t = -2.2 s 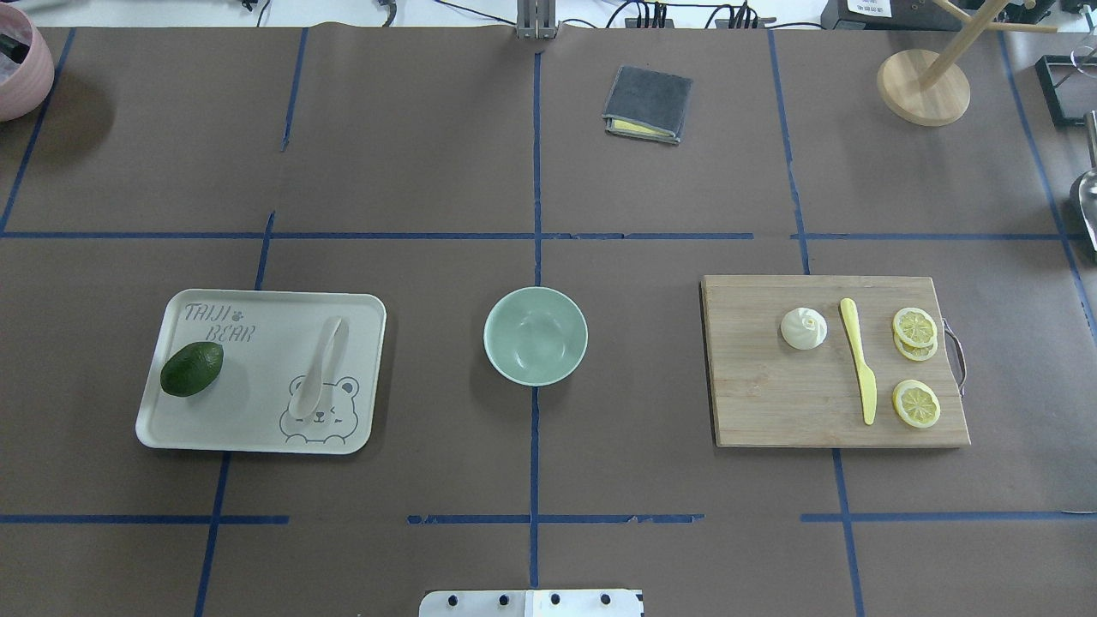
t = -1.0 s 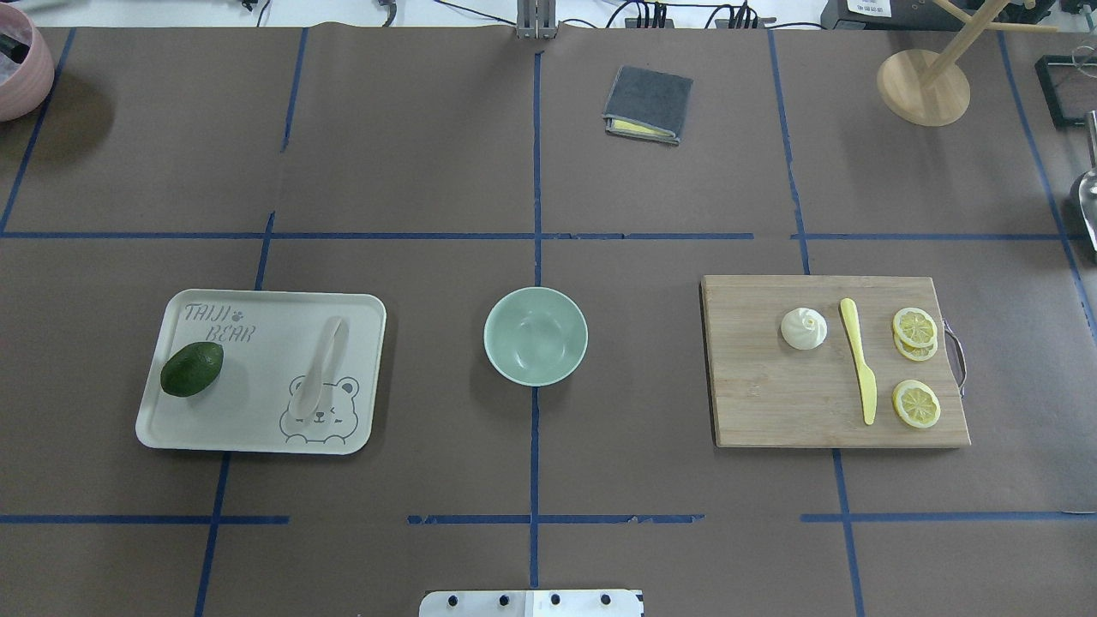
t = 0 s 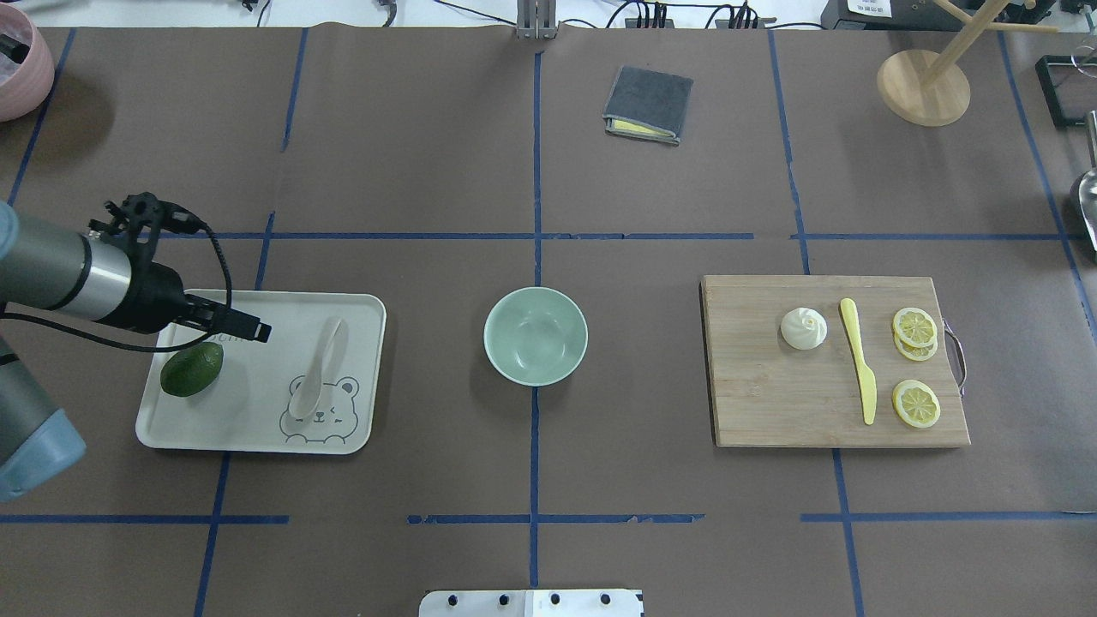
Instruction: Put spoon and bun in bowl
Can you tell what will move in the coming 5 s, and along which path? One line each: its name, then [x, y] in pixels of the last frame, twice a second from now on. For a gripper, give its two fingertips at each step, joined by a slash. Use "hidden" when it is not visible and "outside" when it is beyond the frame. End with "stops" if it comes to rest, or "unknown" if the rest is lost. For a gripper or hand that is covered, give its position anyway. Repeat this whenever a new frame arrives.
white ceramic spoon: [317, 370] [317, 370] [317, 370] [317, 370] [321, 367] [387, 349] [500, 321] [540, 324] [533, 319] stops
robot's left gripper: [213, 316]/[264, 331] [279, 320]/[335, 334] [292, 330]/[342, 343] [304, 338]/[341, 347] [323, 342]/[334, 345] [387, 315]/[398, 316] [493, 282]/[505, 281] [528, 295]/[540, 293] [524, 294]/[543, 292] [457, 253]/[502, 257] [313, 205]/[356, 221]
robot's right gripper: outside outside outside outside outside outside outside outside outside [1055, 267]/outside [933, 276]/[992, 283]

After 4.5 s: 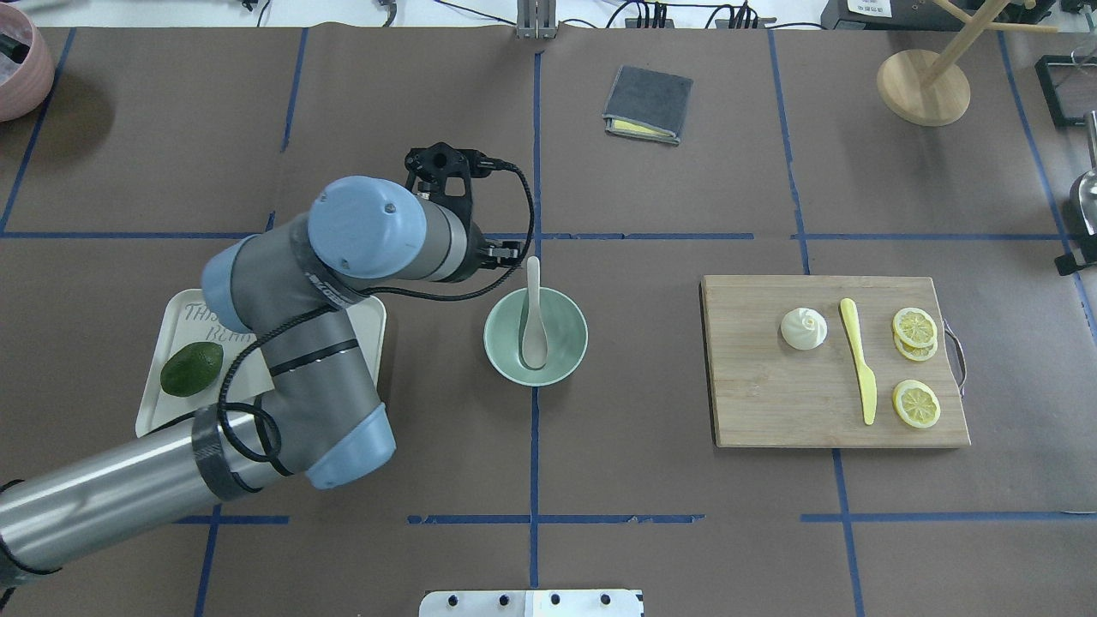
white steamed bun: [804, 327] [804, 327] [804, 327] [804, 327] [804, 327] [804, 327] [792, 320] [663, 297] [557, 304] [536, 333] [538, 348]
robot's left gripper: [461, 255]/[506, 258] [318, 206]/[360, 222] [193, 169]/[236, 193] [166, 170]/[212, 196] [162, 168]/[212, 196] [162, 167]/[213, 196] [161, 164]/[213, 193] [139, 163]/[193, 192] [129, 160]/[187, 191] stops
robot's right gripper: [1059, 267]/outside [936, 275]/[994, 282] [852, 315]/[913, 320] [792, 328]/[854, 329] [771, 331]/[831, 330] [775, 327]/[825, 326] [781, 319]/[803, 319] [658, 284]/[678, 289] [544, 295]/[566, 304] [519, 306]/[554, 321] [552, 300]/[614, 325]

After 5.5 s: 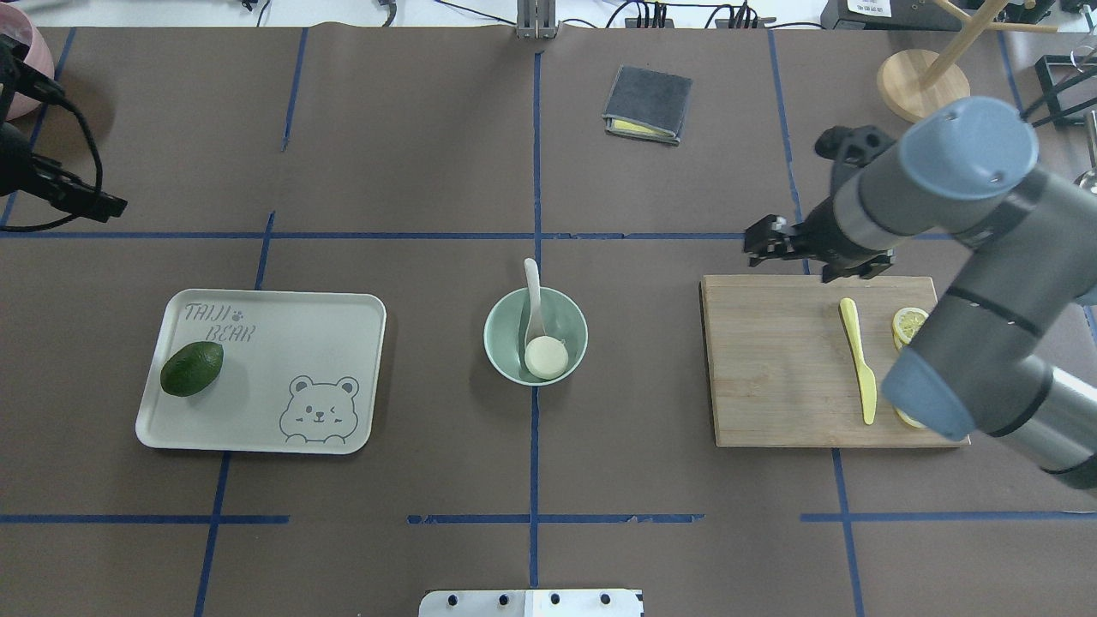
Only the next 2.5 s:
robot's left gripper: [59, 172]/[120, 209] outside outside outside outside outside
robot's right gripper: [747, 261]/[812, 276] [988, 227]/[1059, 227] outside outside outside outside

